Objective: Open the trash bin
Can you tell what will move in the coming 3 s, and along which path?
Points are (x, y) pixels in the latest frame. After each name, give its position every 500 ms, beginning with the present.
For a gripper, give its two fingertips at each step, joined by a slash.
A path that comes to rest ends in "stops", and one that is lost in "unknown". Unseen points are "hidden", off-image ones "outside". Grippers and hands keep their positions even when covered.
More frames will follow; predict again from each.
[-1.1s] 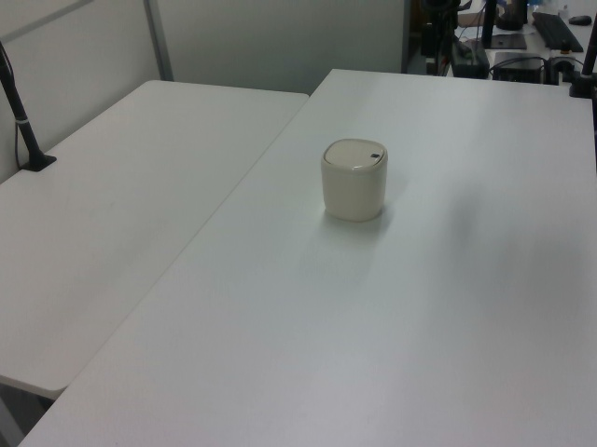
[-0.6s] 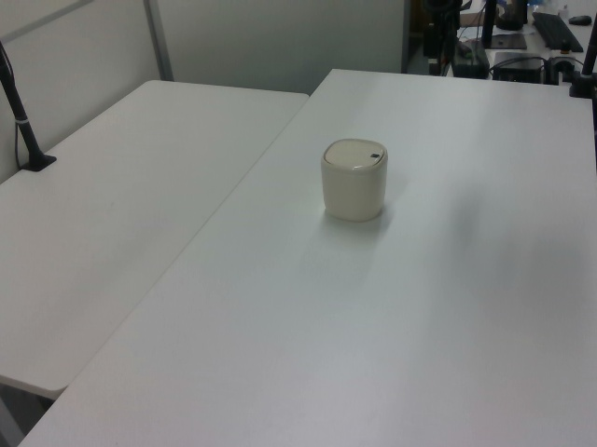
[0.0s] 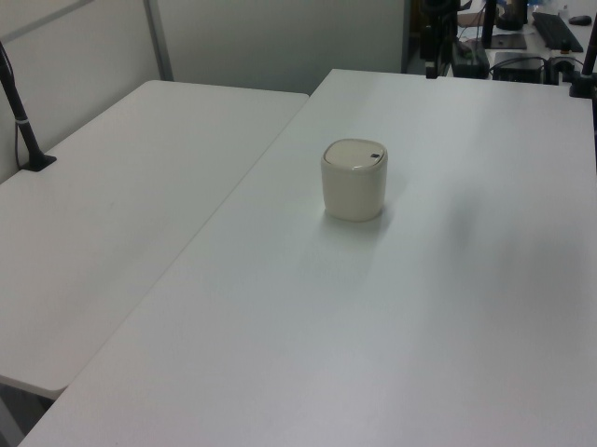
gripper: (446, 64)/(432, 79) (439, 68)/(424, 82) (411, 103)/(406, 108) (369, 135)/(369, 135) (356, 156)/(356, 156) (359, 151)/(358, 152) (417, 91)/(407, 103)

